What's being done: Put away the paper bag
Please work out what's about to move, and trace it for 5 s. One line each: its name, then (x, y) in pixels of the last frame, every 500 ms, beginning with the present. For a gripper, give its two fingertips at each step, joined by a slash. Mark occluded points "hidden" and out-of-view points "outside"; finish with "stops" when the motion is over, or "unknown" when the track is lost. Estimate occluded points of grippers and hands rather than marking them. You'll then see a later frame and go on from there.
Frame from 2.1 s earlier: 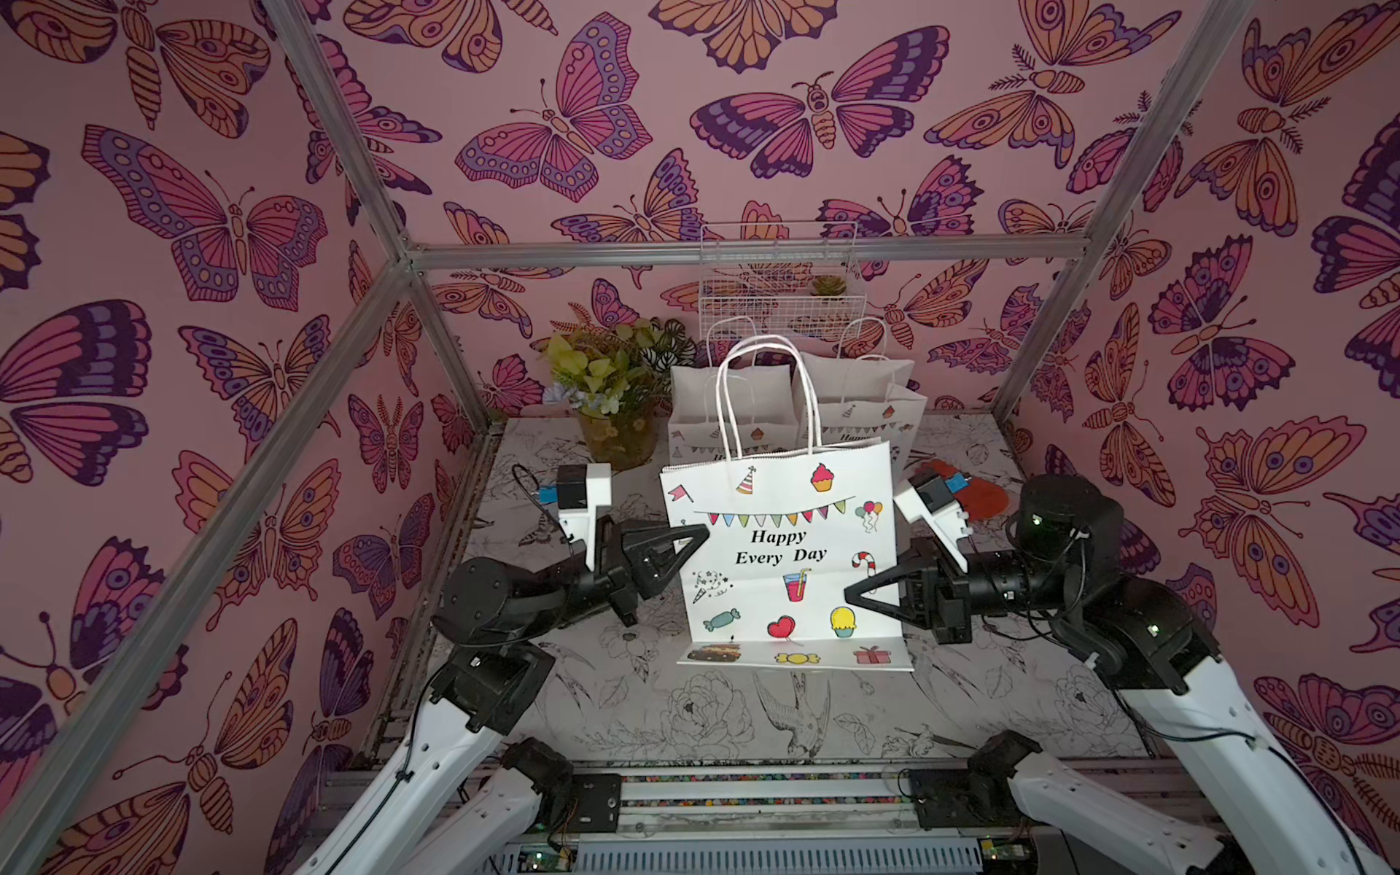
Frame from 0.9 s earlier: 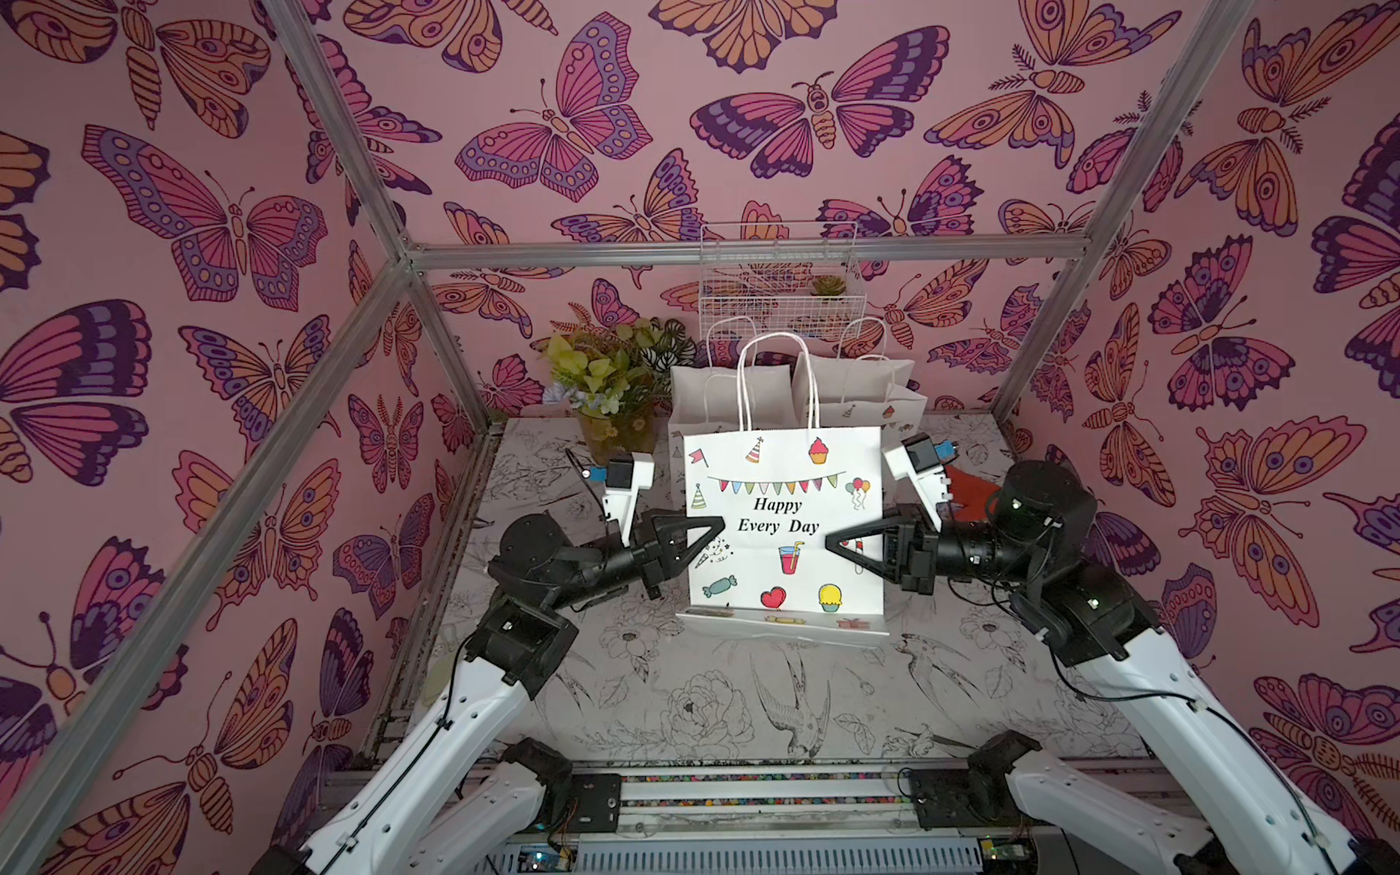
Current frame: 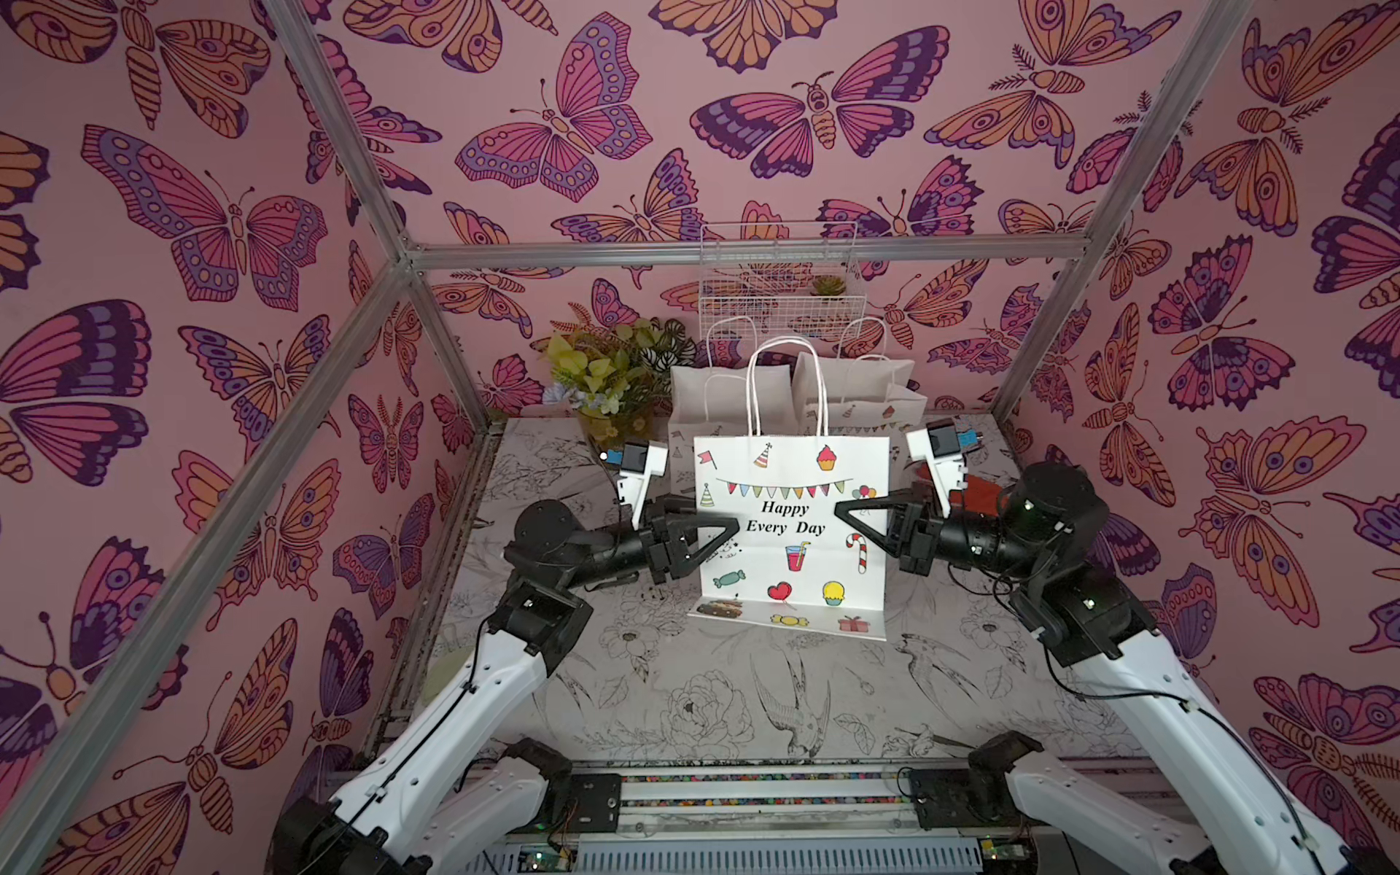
white printed paper gift bag: (792, 529) (781, 553) (777, 545) (774, 525) (783, 532) (783, 503) (785, 500) (783, 501) (778, 506) (775, 512) (776, 522)
robot's left gripper: (732, 511)/(737, 525) (730, 507)/(732, 515) (721, 501)/(722, 503) (727, 538)/(736, 549) (735, 544)/(736, 545) (734, 525)/(734, 525) (734, 530)/(741, 541) (732, 560)/(735, 566) stops
robot's right gripper: (835, 507)/(835, 507) (819, 526)/(819, 525) (817, 512)/(817, 512) (820, 506)/(819, 505) (828, 513)/(827, 509) (830, 567)/(823, 550) (826, 555)/(826, 555) (827, 551)/(826, 551) (838, 578)/(826, 548) stops

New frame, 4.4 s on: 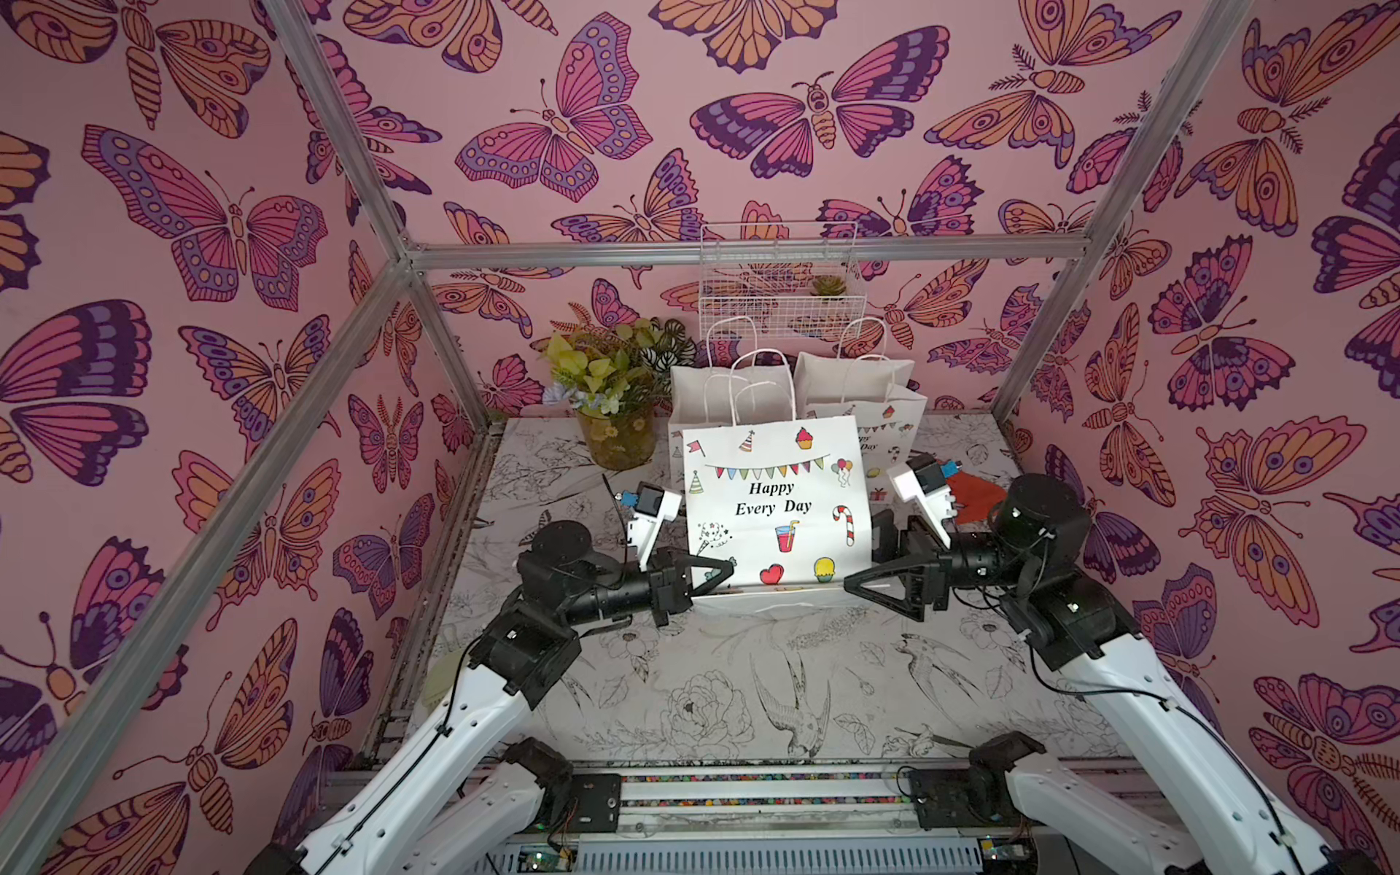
white printed paper gift bag: (774, 510) (776, 520) (778, 530) (778, 537) (777, 533) (777, 532) (777, 530) (766, 521) (762, 525) (763, 529) (774, 543)
robot's right gripper: (844, 584)/(829, 546) (845, 590)/(831, 551) (827, 574)/(820, 552) (815, 550)/(815, 550) (817, 547)/(816, 547) (817, 545)/(817, 544) (820, 553)/(818, 546) (827, 572)/(820, 556) (816, 571)/(816, 571) (817, 576)/(815, 572) (821, 571)/(816, 557)

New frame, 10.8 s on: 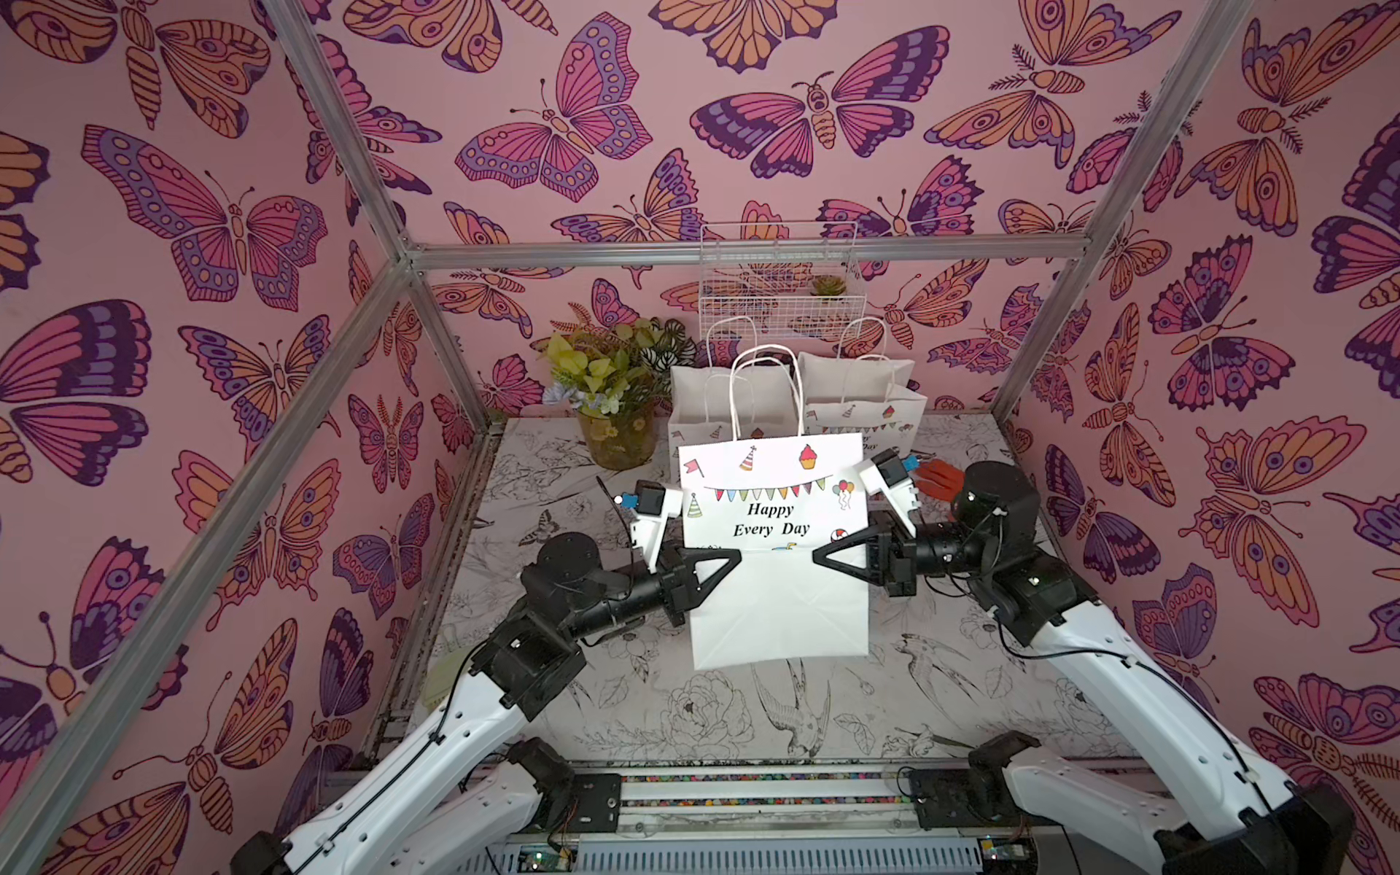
white printed paper gift bag: (777, 547) (769, 561) (793, 588) (844, 604) (877, 613) (910, 621) (923, 630) stops
robot's left gripper: (737, 553)/(740, 556) (731, 568)/(732, 569) (781, 593)/(782, 593) (830, 603)/(832, 603) (875, 608)/(876, 608) (888, 619)/(889, 619) (891, 631)/(906, 626) (868, 635)/(897, 625) (790, 528)/(831, 536) (637, 468)/(677, 467) (658, 419)/(689, 421)
robot's right gripper: (812, 557)/(812, 557) (821, 546)/(834, 517) (903, 556)/(940, 527) (939, 539)/(989, 517) (937, 531)/(992, 514) (927, 526)/(981, 512) (923, 529)/(977, 515) (919, 536)/(973, 522) (891, 541)/(943, 530) (854, 521)/(900, 512) (806, 472)/(842, 464)

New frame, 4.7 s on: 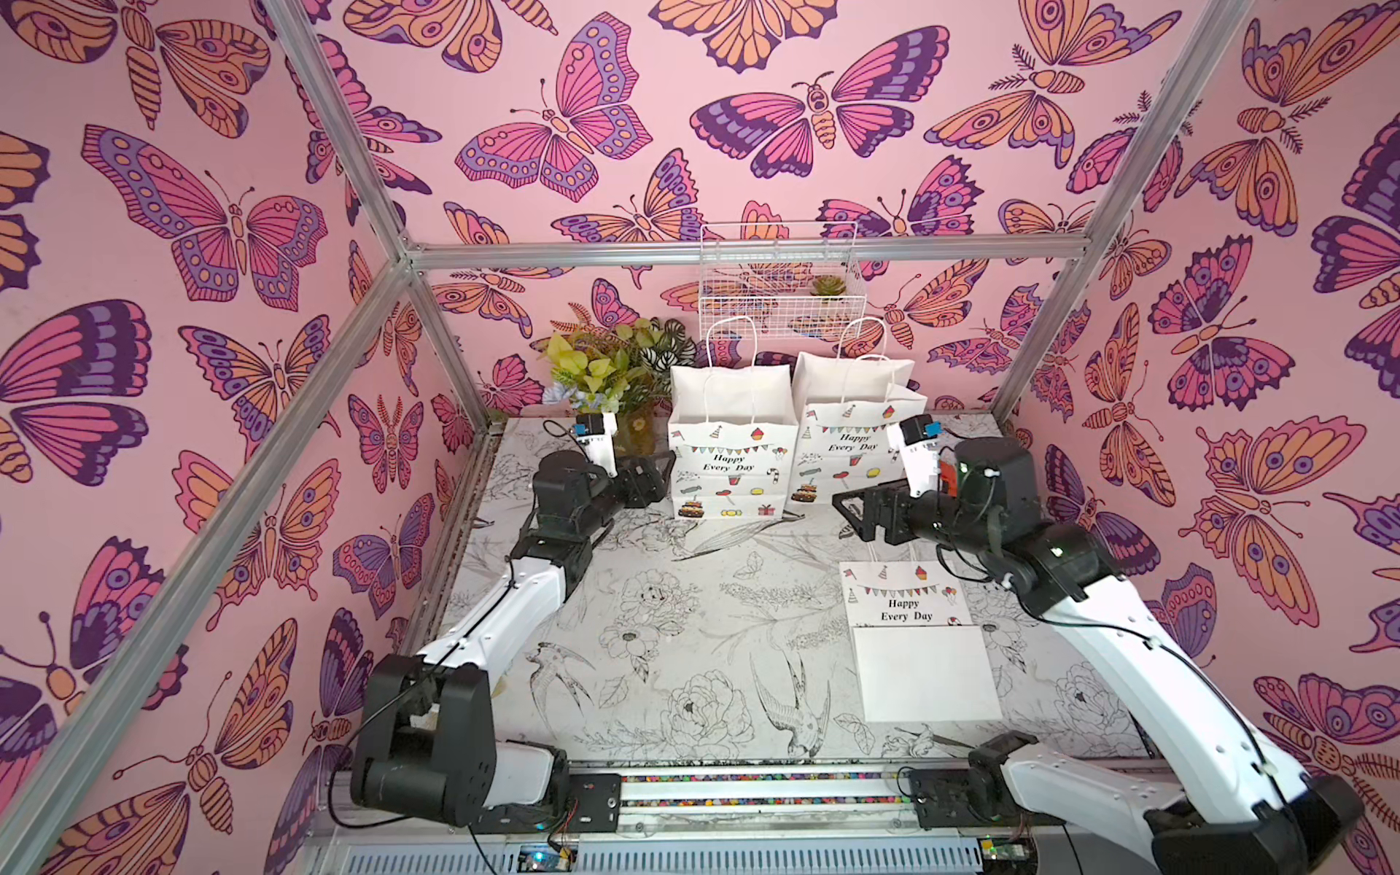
white printed paper gift bag: (731, 440) (731, 440) (732, 440) (733, 443) (724, 466) (722, 476) (738, 457) (740, 473) (747, 486) (743, 503) (743, 516)
robot's left gripper: (641, 457)/(676, 455) (665, 412)/(694, 414) (680, 414)/(706, 415) (700, 417)/(723, 417) (642, 422)/(674, 425) (586, 471)/(617, 468) (622, 518)/(644, 529) (645, 538)/(663, 548) (665, 527)/(683, 536) (677, 474)/(684, 477) (707, 478)/(711, 487)
robot's right gripper: (833, 499)/(876, 491) (795, 451)/(825, 444) (776, 435)/(804, 429) (777, 425)/(780, 425) (776, 444)/(777, 443) (822, 424)/(822, 424) (848, 404)/(848, 404) (852, 410)/(852, 410) (848, 417)/(848, 417) (839, 428)/(839, 428) (832, 440)/(832, 440)

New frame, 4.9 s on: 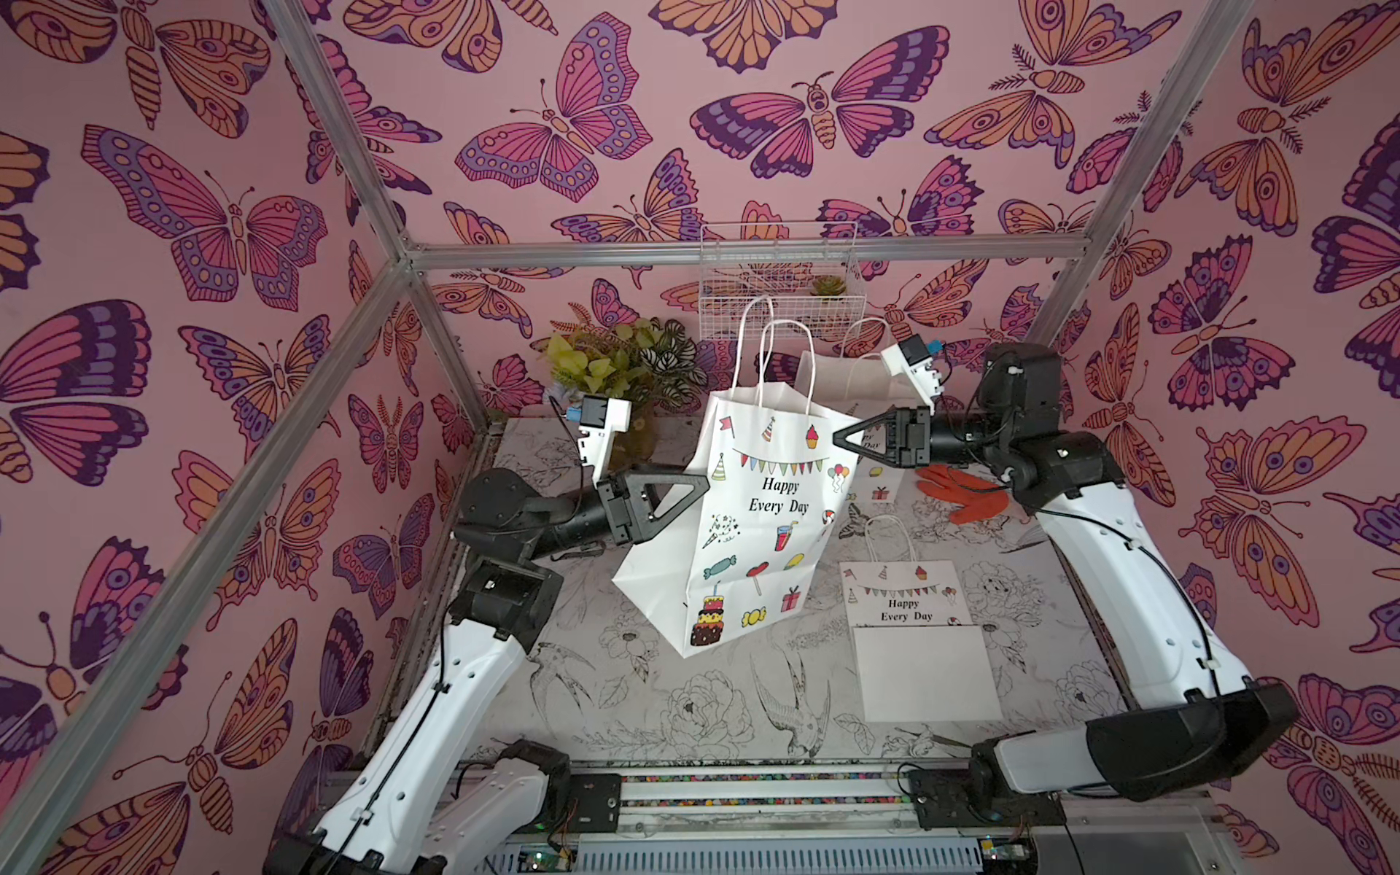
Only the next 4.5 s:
white printed paper gift bag: (744, 514) (742, 525) (748, 523) (752, 521) (751, 524) (750, 514) (757, 472) (770, 449) (773, 454) (775, 461)
robot's left gripper: (705, 475)/(708, 483) (704, 487)/(718, 496) (703, 496)/(721, 505) (707, 501)/(724, 508) (710, 501)/(719, 505) (706, 495)/(707, 495) (705, 443)/(705, 443) (713, 406)/(712, 406) (712, 416)/(711, 415) (716, 423)/(715, 423)
robot's right gripper: (833, 438)/(833, 438) (826, 447)/(826, 447) (830, 452)/(831, 452) (826, 453)/(826, 453) (826, 454)/(826, 454) (849, 445)/(862, 444) (884, 456)/(895, 468) (878, 505)/(880, 502) (848, 513)/(848, 501) (842, 503)/(842, 490)

